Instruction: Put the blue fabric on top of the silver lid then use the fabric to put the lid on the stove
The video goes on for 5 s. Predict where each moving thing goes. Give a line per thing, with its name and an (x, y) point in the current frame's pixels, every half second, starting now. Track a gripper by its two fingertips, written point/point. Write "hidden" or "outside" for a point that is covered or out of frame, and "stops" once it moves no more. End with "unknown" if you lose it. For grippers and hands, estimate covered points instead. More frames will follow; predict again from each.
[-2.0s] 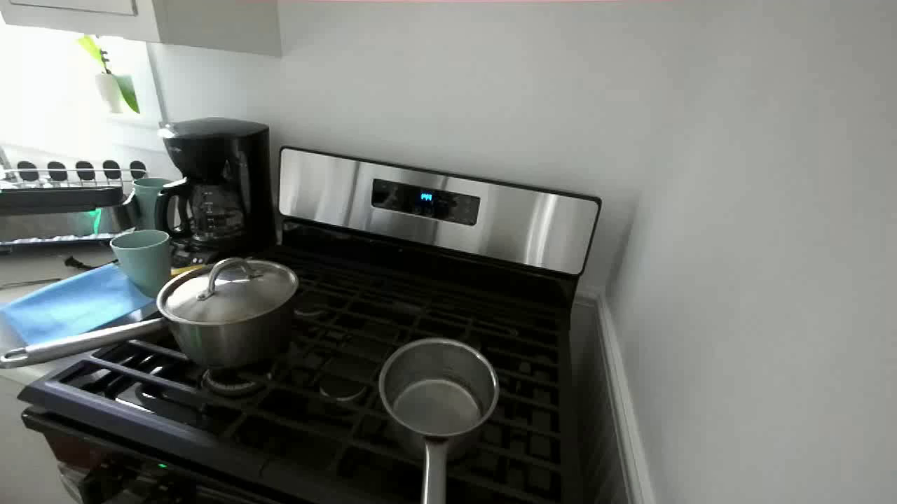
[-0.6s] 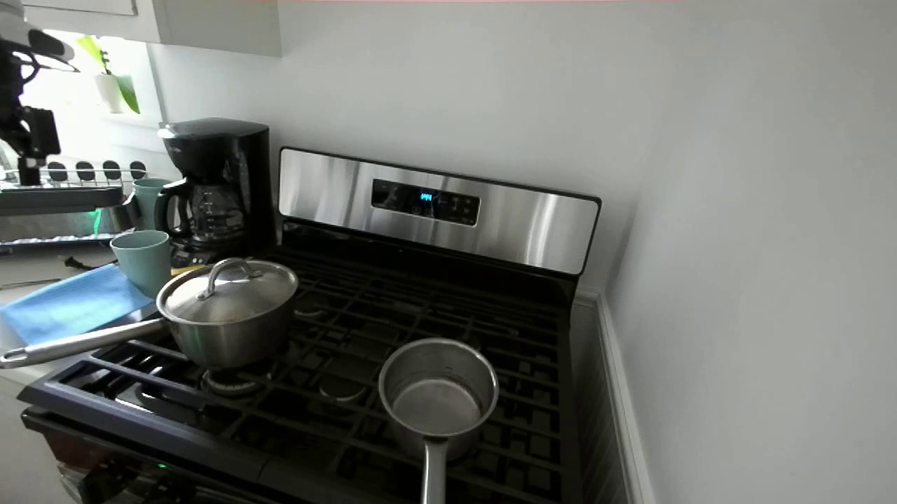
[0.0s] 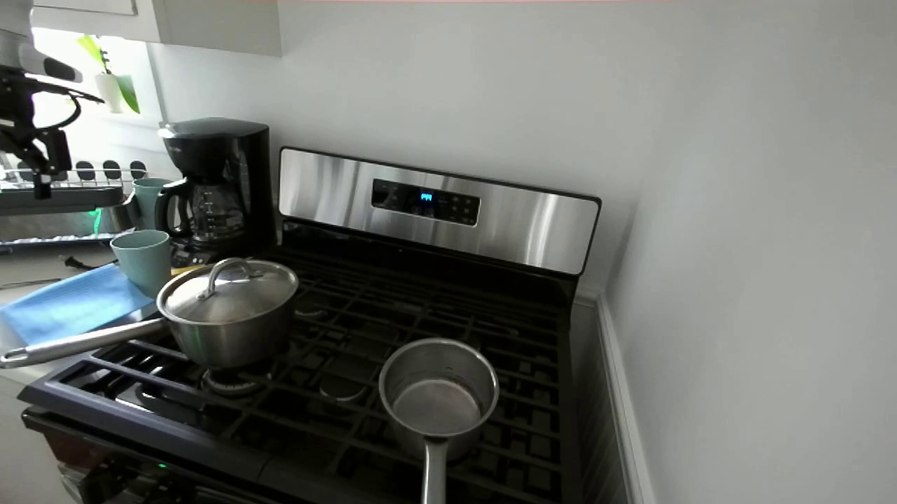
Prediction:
gripper: (41, 199)/outside (25, 197)/outside (25, 198)/outside (34, 229)/outside (64, 255)/(1, 251) (70, 262)/(8, 257) (79, 279)/(21, 269) (73, 293)/(20, 277) (74, 303)/(37, 290) (68, 302)/(58, 298) (68, 288)/(67, 288)

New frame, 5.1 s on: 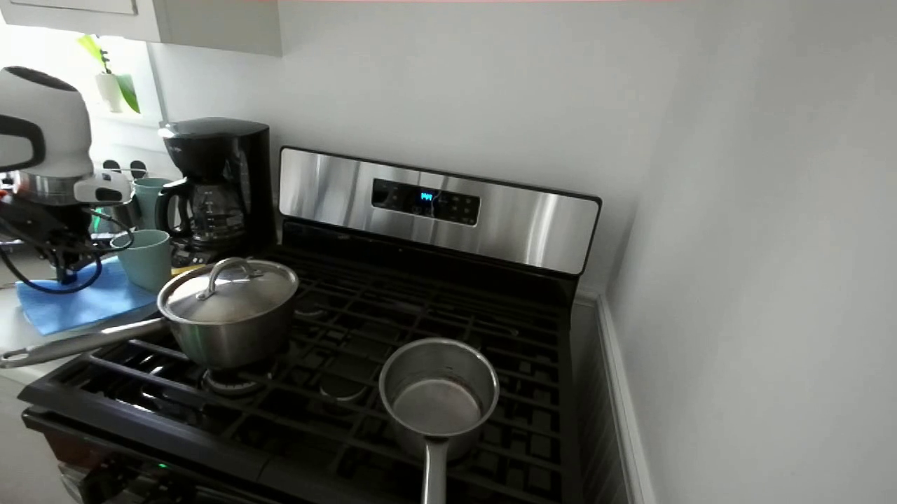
blue fabric cloth: (83, 295) (78, 275) (74, 259) (94, 220) (114, 181) (140, 190) (166, 199) (192, 209) (209, 229) (226, 249) (225, 258)
gripper: (69, 284)/(68, 283) (73, 248)/(72, 248) (71, 230)/(70, 230) (94, 196)/(93, 196) (106, 138)/(105, 138) (116, 110)/(115, 110) (143, 116)/(142, 116) (163, 172)/(163, 172) (199, 189)/(199, 189) (210, 221)/(210, 221) (228, 239)/(209, 244)

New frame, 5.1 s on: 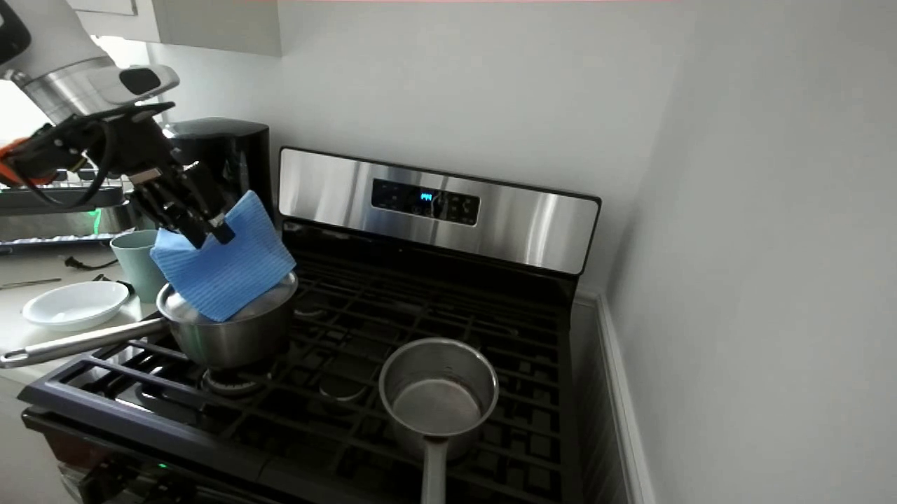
blue fabric cloth: (224, 259) (223, 262) (222, 266) (225, 266) (226, 269) (230, 260) (236, 242) (239, 236) (261, 225) (320, 210) (370, 230)
silver pot lid: (227, 290) (227, 290) (227, 290) (227, 290) (227, 290) (230, 282) (237, 264) (240, 258) (262, 247) (320, 231) (369, 250)
gripper: (230, 240)/(207, 245) (237, 252)/(199, 256) (236, 274)/(200, 274) (246, 273)/(218, 268) (242, 282)/(232, 279) (242, 281)/(239, 281) (245, 267)/(242, 266) (253, 250)/(250, 250) (262, 247)/(258, 246) (334, 215)/(331, 214) (387, 242)/(384, 241)

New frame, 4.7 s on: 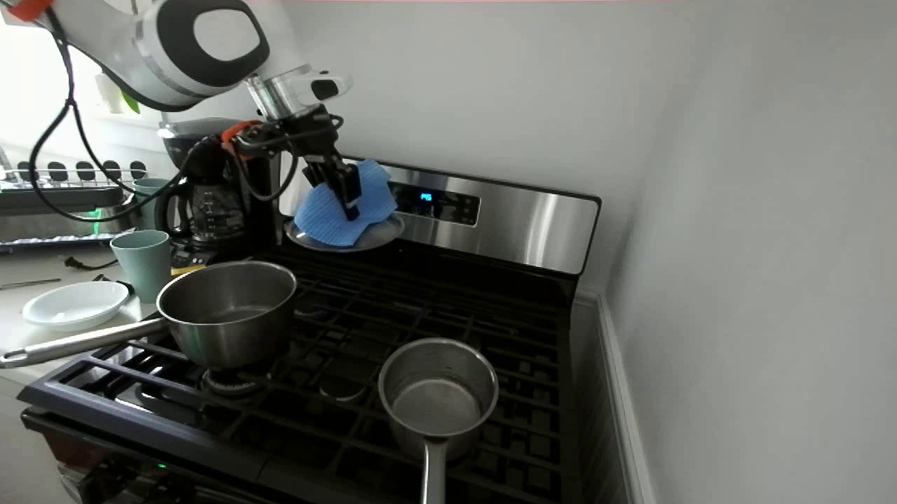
blue fabric cloth: (345, 206) (383, 243) (382, 264) (381, 282) (385, 289) (389, 296) (394, 302) (403, 300) stops
silver pot lid: (345, 227) (382, 261) (380, 282) (380, 297) (384, 304) (389, 311) stops
gripper: (356, 219)/(353, 218) (393, 254)/(390, 253) (390, 275)/(387, 274) (392, 290)/(389, 289) (392, 303)/(389, 301) (398, 309)/(395, 307) (402, 311)/(396, 307) (416, 302)/(395, 291) (418, 282)/(389, 269) (419, 252)/(388, 243) (414, 225)/(382, 218)

